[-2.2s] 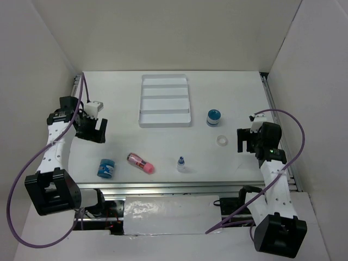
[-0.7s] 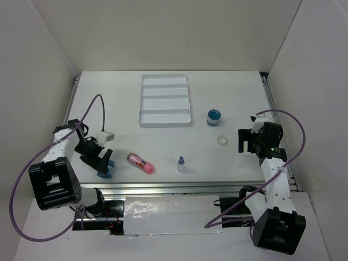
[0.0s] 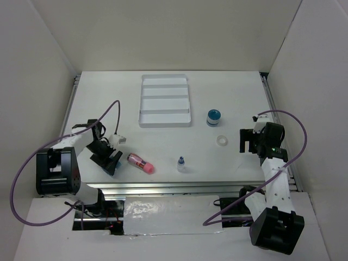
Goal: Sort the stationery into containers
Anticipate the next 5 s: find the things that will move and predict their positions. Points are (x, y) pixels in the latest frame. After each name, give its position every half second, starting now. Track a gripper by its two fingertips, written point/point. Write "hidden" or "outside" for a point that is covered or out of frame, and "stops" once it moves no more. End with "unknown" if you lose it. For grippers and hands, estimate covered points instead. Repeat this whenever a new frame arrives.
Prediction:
blue jar with patterned lid: (109, 166) (107, 164) (108, 162) (111, 143) (130, 132) (140, 124) (142, 115) (142, 111) (142, 111) (143, 111) (147, 106)
robot's left gripper: (103, 167)/(113, 174) (105, 162)/(116, 169) (100, 163)/(112, 171) (104, 151)/(113, 158) (129, 125)/(133, 139) (144, 123)/(147, 137) (148, 117)/(151, 128) (149, 112)/(151, 123) (150, 114)/(152, 125) (150, 115)/(152, 125) (144, 113)/(150, 123)
robot's right gripper: (241, 145)/(260, 144) (241, 145)/(260, 144) (241, 145)/(260, 144) (237, 145)/(256, 143) (207, 126)/(220, 113) (170, 125)/(178, 109) (152, 114)/(158, 100) (143, 109)/(150, 100) (140, 110)/(145, 102) (138, 111)/(142, 104) (142, 105)/(147, 100)

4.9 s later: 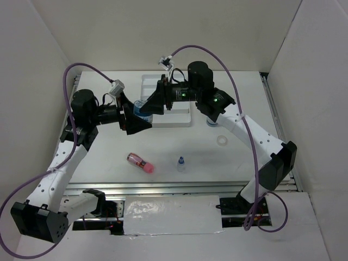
blue jar with patterned lid: (143, 111) (162, 90) (168, 67) (178, 73) (182, 69) (180, 69) (179, 70) (179, 74) (179, 75) stops
robot's left gripper: (147, 113)/(152, 124) (127, 115)/(136, 122) (119, 119)/(129, 125) (119, 123)/(130, 126) (120, 123)/(131, 126) (121, 127)/(131, 128) (121, 128)/(132, 129) (121, 128)/(132, 128) (122, 128)/(132, 129) (121, 128)/(131, 129) (117, 124)/(129, 127)
robot's right gripper: (140, 109)/(144, 102) (159, 84)/(166, 81) (163, 63)/(174, 60) (173, 69)/(184, 68) (176, 67)/(187, 65) (174, 66)/(184, 64) (173, 67)/(184, 65) (174, 69)/(184, 68) (175, 68)/(186, 67) (176, 72)/(187, 70) (214, 60)/(231, 57)

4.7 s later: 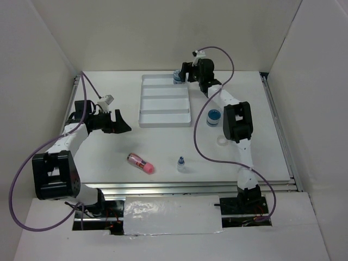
blue jar with patterned lid: (214, 118) (214, 118) (214, 118) (214, 118) (213, 118) (204, 108) (187, 104) (174, 108) (163, 108) (155, 109) (154, 109)
robot's left gripper: (120, 128)/(131, 128) (117, 125)/(129, 128) (116, 127)/(129, 132) (116, 130)/(129, 136) (117, 132)/(129, 137) (118, 132)/(130, 138) (124, 119)/(134, 128) (135, 112)/(145, 124) (141, 112)/(153, 127) (142, 111)/(154, 125) (144, 108)/(155, 124)
robot's right gripper: (179, 74)/(191, 72) (217, 73)/(234, 69) (210, 113)/(224, 107) (209, 122)/(222, 115) (210, 122)/(220, 117) (205, 119)/(215, 115) (188, 102)/(190, 100) (176, 109)/(176, 111) (162, 108)/(162, 110) (158, 111)/(157, 114) (158, 110)/(156, 113)

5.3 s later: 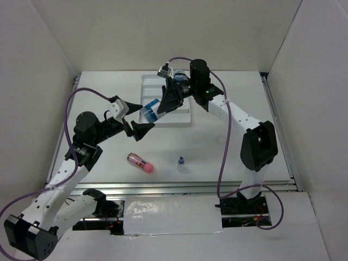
blue jar with patterned lid: (153, 110) (152, 110) (152, 110) (152, 111) (152, 112) (152, 113) (152, 113) (151, 112) (133, 111) (113, 112) (114, 117)
robot's left gripper: (143, 106)/(155, 123) (145, 107)/(155, 123) (144, 105)/(155, 122) (144, 104)/(155, 122) (143, 102)/(155, 119) (144, 104)/(155, 120) (145, 106)/(156, 122) (147, 108)/(156, 121) (122, 112)/(134, 120) (106, 111)/(120, 115) (108, 118)/(121, 121)
robot's right gripper: (157, 112)/(155, 115) (157, 111)/(154, 114) (157, 110)/(154, 114) (158, 111)/(154, 115) (156, 112)/(154, 119) (156, 113)/(154, 119) (156, 112)/(154, 119) (156, 112)/(154, 118) (174, 93)/(171, 102) (209, 80)/(205, 90) (220, 69)/(224, 79)

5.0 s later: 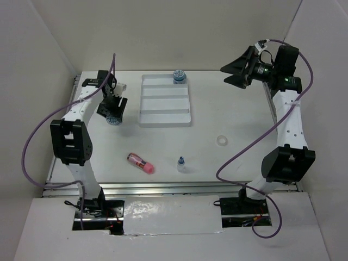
blue jar with patterned lid: (114, 117) (116, 116) (118, 114) (118, 114) (118, 114) (118, 114) (118, 114) (119, 113) (122, 108) (124, 105) (126, 102)
robot's left gripper: (108, 118)/(121, 121) (110, 116)/(121, 120) (113, 108)/(127, 114) (85, 102)/(103, 105) (101, 127)/(116, 129) (111, 122)/(123, 124) (115, 117)/(121, 118) (115, 118)/(120, 118) (118, 109)/(125, 109) (116, 99)/(129, 100) (118, 98)/(132, 99)
robot's right gripper: (220, 69)/(224, 79) (215, 87)/(224, 94) (209, 91)/(219, 96) (210, 95)/(220, 97) (209, 98)/(220, 100) (208, 100)/(219, 102) (208, 100)/(219, 103) (208, 103)/(219, 106) stops

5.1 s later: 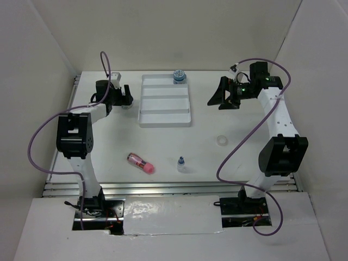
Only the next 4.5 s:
blue jar with patterned lid: (127, 102) (127, 101) (128, 101) (130, 96) (136, 86) (146, 71) (151, 77) stops
robot's left gripper: (119, 98)/(133, 98) (118, 97)/(132, 98) (121, 97)/(135, 98) (122, 97)/(134, 98) (129, 79)/(141, 81) (142, 65)/(153, 68) (146, 72)/(157, 74) (146, 75)/(156, 77) (141, 57)/(155, 60) (132, 74)/(140, 90)
robot's right gripper: (208, 104)/(218, 108) (207, 104)/(218, 109) (207, 104)/(217, 109) (207, 105)/(217, 109) (206, 108)/(216, 113) (209, 107)/(218, 113) (211, 110)/(221, 116) (211, 110)/(221, 116) (211, 110)/(221, 116) (210, 118)/(221, 119)

